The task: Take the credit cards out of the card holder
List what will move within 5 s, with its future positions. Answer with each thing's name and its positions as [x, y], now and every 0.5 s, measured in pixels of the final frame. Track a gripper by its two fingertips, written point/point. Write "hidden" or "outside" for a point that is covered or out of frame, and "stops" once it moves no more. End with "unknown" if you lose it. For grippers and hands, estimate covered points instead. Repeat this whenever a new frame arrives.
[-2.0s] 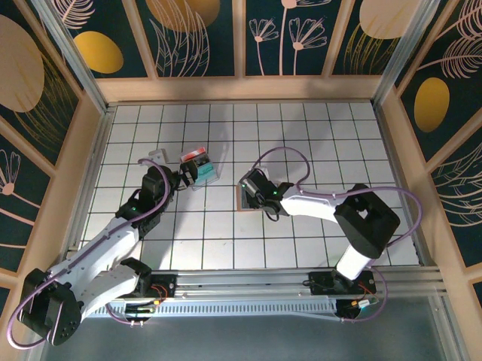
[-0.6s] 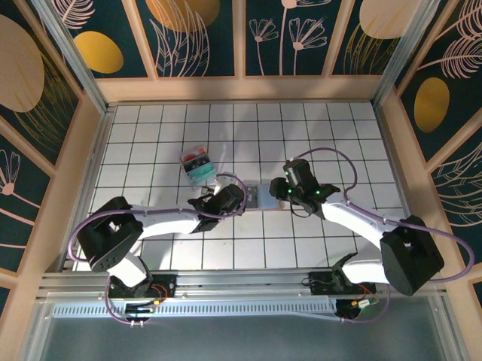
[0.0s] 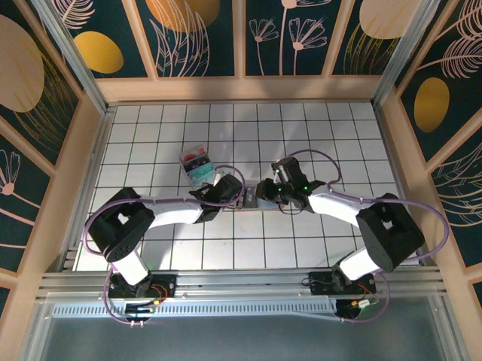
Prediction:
black credit card: [250, 197] [250, 197] [250, 197] [250, 197] [250, 197] [250, 198] [250, 197] [251, 195] [254, 195] [259, 194] [267, 186]
robot's right gripper: [257, 192]/[262, 193] [254, 196]/[258, 198] [254, 198]/[258, 199] [256, 197]/[260, 198] [253, 198]/[257, 199] [253, 199]/[255, 200] [254, 198]/[255, 199] [256, 196]/[257, 196] [258, 195]/[259, 196] [264, 196]/[264, 196] [272, 188]/[272, 188]

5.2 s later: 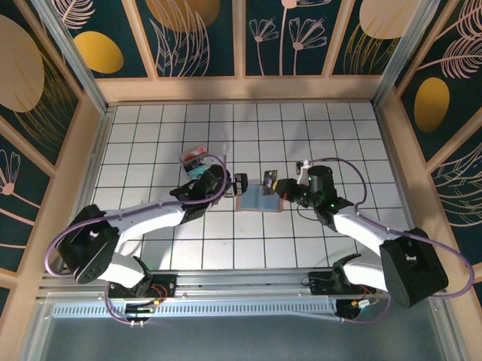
black credit card: [270, 183] [267, 172] [263, 169] [262, 168] [262, 167] [252, 166] hidden hidden hidden hidden hidden
robot's left gripper: [215, 177]/[241, 176] [236, 171]/[255, 171] [249, 170]/[262, 171] [258, 169]/[262, 170] [259, 167]/[260, 167] [249, 166]/[249, 166] [230, 164]/[230, 164] [211, 159]/[211, 160] [198, 160]/[198, 161] stops
robot's right gripper: [274, 185]/[275, 185] [274, 176]/[274, 176] [270, 174]/[270, 174] [269, 173]/[269, 173] [268, 173]/[270, 173] [270, 173]/[276, 173] [275, 173]/[285, 175] [279, 173]/[292, 177] [281, 170]/[299, 177] stops

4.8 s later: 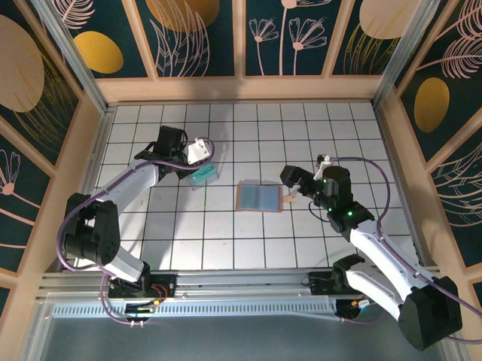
robot's left gripper: [194, 160]/[194, 160] [194, 160]/[194, 160] [193, 160]/[195, 163] [193, 156]/[196, 160] [182, 131]/[202, 150] [165, 138]/[192, 145] [156, 154]/[183, 150] stops
robot's right gripper: [284, 170]/[302, 178] [284, 170]/[302, 178] [284, 170]/[302, 178] [284, 169]/[302, 178] [280, 175]/[297, 183] [262, 182]/[279, 185] [247, 193]/[261, 192] [242, 197]/[258, 195] [242, 199]/[258, 197] [241, 200]/[258, 198] [239, 203]/[252, 200]

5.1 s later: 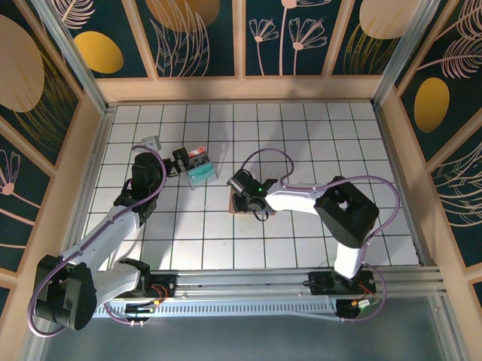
pink card holder with clear sleeves: [253, 200] [255, 202] [259, 202] [257, 202] [255, 202] [255, 202] [257, 202] [260, 204] [264, 204] [267, 203] [269, 203]
teal credit card: hidden [246, 201] [249, 201] hidden hidden hidden hidden [250, 204] [254, 204] [258, 205] [260, 205]
robot's left gripper: [154, 156]/[180, 149] [154, 153]/[179, 147] [153, 153]/[179, 147] [154, 152]/[180, 147] [154, 153]/[181, 147] [155, 153]/[181, 148] [154, 151]/[180, 146] [161, 148]/[190, 147] [163, 148]/[191, 147] [182, 158]/[210, 160] [214, 180]/[239, 189]
robot's right gripper: [239, 203]/[251, 201] [248, 203]/[258, 201] [255, 197]/[268, 195] [245, 198]/[256, 197] [241, 206]/[253, 204] [240, 207]/[252, 205] [246, 206]/[249, 206] [257, 206]/[260, 205] [272, 205]/[277, 205] [285, 198]/[292, 199] [294, 196]/[299, 197]

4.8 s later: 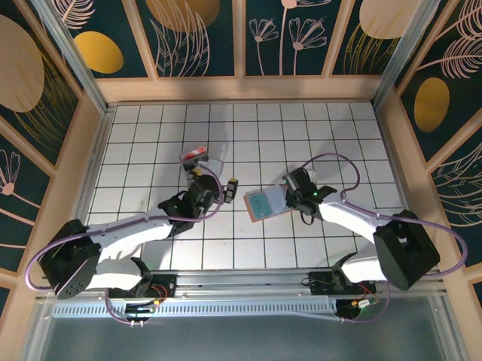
robot's left gripper: [203, 171]/[231, 179] [220, 185]/[245, 194] [223, 192]/[247, 199] [221, 194]/[246, 201] [219, 193]/[244, 200] stops
robot's right gripper: [294, 197]/[301, 198] [283, 187]/[287, 188] [268, 196]/[270, 197] [265, 200]/[269, 201] [264, 203]/[269, 205] [264, 200]/[269, 201] [263, 205]/[268, 206] [260, 204]/[264, 205] [259, 203]/[263, 204] [257, 203]/[261, 204] [257, 206]/[259, 207]

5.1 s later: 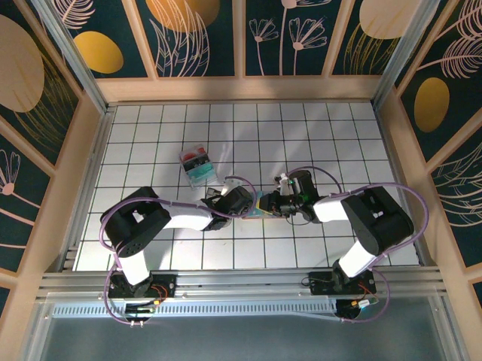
teal credit card: [256, 203] [259, 202] [263, 202] [267, 201] [274, 195] [277, 187] [271, 181] [265, 177] [262, 175] [256, 175] [239, 169]
robot's left gripper: [217, 192]/[241, 199] [217, 192]/[241, 199] [217, 192]/[241, 199] [217, 191]/[242, 198] [219, 182]/[245, 189] [221, 175]/[247, 178] [233, 171]/[255, 175] [246, 171]/[257, 174] [258, 174]/[261, 175] [257, 176]/[257, 176] [238, 167]/[238, 167]
robot's right gripper: [257, 206]/[259, 207] [260, 205]/[261, 205] [265, 204]/[265, 204] [272, 204]/[272, 204] [279, 201]/[279, 201] [282, 189]/[282, 189] [274, 184]/[274, 184] [270, 183]/[270, 183] [268, 182]/[268, 182] [266, 184]/[267, 184] [270, 181]/[276, 182]

